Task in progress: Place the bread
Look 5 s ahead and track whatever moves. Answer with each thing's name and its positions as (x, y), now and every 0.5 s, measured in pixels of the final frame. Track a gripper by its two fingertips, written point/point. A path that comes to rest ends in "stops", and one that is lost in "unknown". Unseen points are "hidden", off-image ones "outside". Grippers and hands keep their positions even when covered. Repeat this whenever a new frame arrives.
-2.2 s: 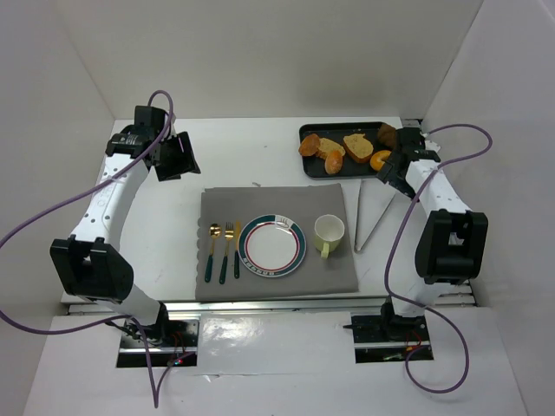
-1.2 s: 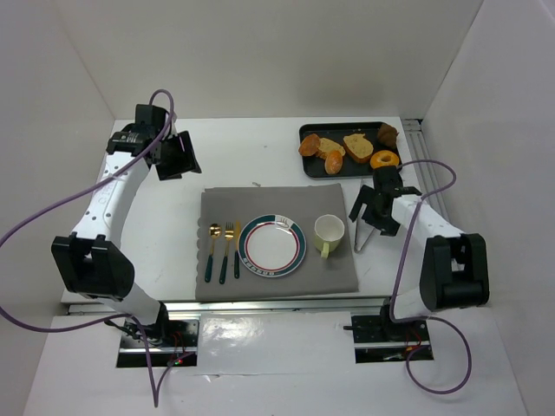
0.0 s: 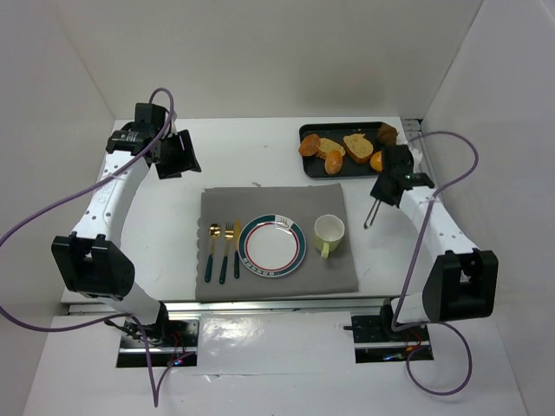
metal tongs: (382, 191) (369, 151) (361, 142) (355, 143) (351, 146) (349, 147) (349, 151) (346, 153) (328, 157) (295, 189) (282, 245)
thick bread slice: (357, 147) (357, 147) hidden hidden hidden hidden hidden hidden hidden (278, 166) (256, 226)
robot's left gripper: (179, 175)/(200, 169) (176, 172)/(197, 165) (176, 173)/(197, 166) (178, 173)/(199, 167) (179, 174)/(200, 168) (179, 174)/(200, 168) (180, 176)/(200, 170) (180, 176)/(200, 170) (180, 176)/(201, 170) (167, 167)/(188, 159) (161, 164)/(182, 156)
robot's right gripper: (377, 194)/(383, 197) (356, 163)/(368, 165) (353, 152)/(366, 153) (350, 164)/(363, 163) (347, 167)/(359, 165) (350, 167)/(362, 165) (352, 172)/(360, 170) (353, 168)/(359, 167) (339, 166)/(345, 165) (289, 208)/(295, 204) (289, 252)/(295, 247)

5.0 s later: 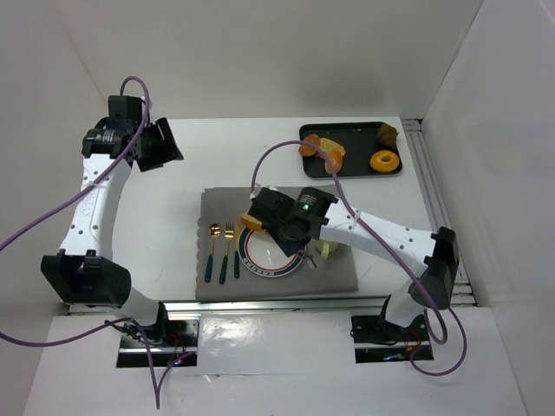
metal tongs: (282, 244) (286, 250) (294, 224) (314, 152) (315, 143) (314, 145) (310, 176) (297, 222) (290, 234) (337, 172) (339, 164)
thick bread slice: (256, 224) (261, 235) (269, 241) stops
golden-brown pastry: (310, 145) (310, 145) (310, 145) hidden (310, 145) (311, 141) (296, 167) (272, 216) (268, 242) stops
robot's left gripper: (161, 164)/(182, 156) (160, 164)/(181, 155) (161, 163)/(182, 155) (165, 166)/(186, 157) (167, 169)/(188, 161) (168, 171)/(189, 162) stops
robot's right gripper: (289, 250)/(294, 245) (299, 268)/(304, 264) (284, 246)/(298, 237) (320, 154)/(335, 155) (310, 145)/(325, 147) (311, 154)/(316, 154) (313, 159)/(319, 158) (292, 245)/(298, 242) (285, 243)/(301, 233) (330, 177)/(349, 177) (333, 167)/(351, 169)

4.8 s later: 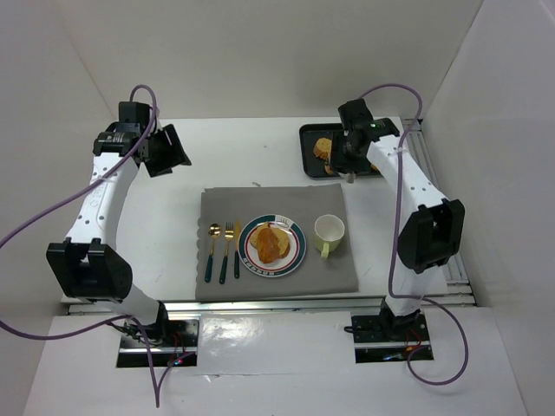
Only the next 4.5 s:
metal tongs: (340, 166) (338, 163) (330, 158) (315, 202) (304, 228) (299, 224) (309, 185) (347, 169) (365, 203) (373, 218)
small oval bread roll: (333, 161) (333, 161) (319, 147) (299, 197) (290, 226) stops
robot's right gripper: (335, 170)/(355, 172) (333, 167)/(346, 169) (334, 158)/(344, 158) (304, 215)/(313, 210) (303, 234)/(314, 228) (296, 229)/(314, 219) (298, 193)/(318, 185) (353, 181)/(372, 183) (369, 213)/(388, 218) (377, 189)/(406, 201)

